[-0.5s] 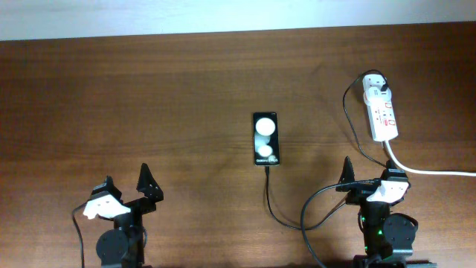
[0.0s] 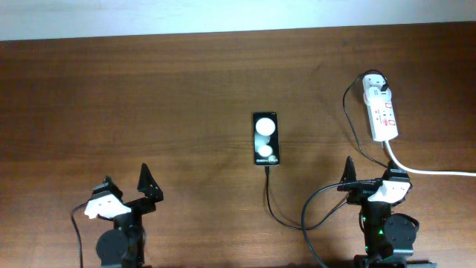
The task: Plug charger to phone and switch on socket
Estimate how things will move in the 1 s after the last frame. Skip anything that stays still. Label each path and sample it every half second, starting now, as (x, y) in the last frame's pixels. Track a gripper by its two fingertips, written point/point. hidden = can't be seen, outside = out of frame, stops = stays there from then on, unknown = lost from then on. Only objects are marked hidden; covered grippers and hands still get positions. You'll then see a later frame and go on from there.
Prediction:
robot's left gripper: (109, 177)/(143, 165) (112, 173)/(153, 169) (112, 172)/(153, 169)

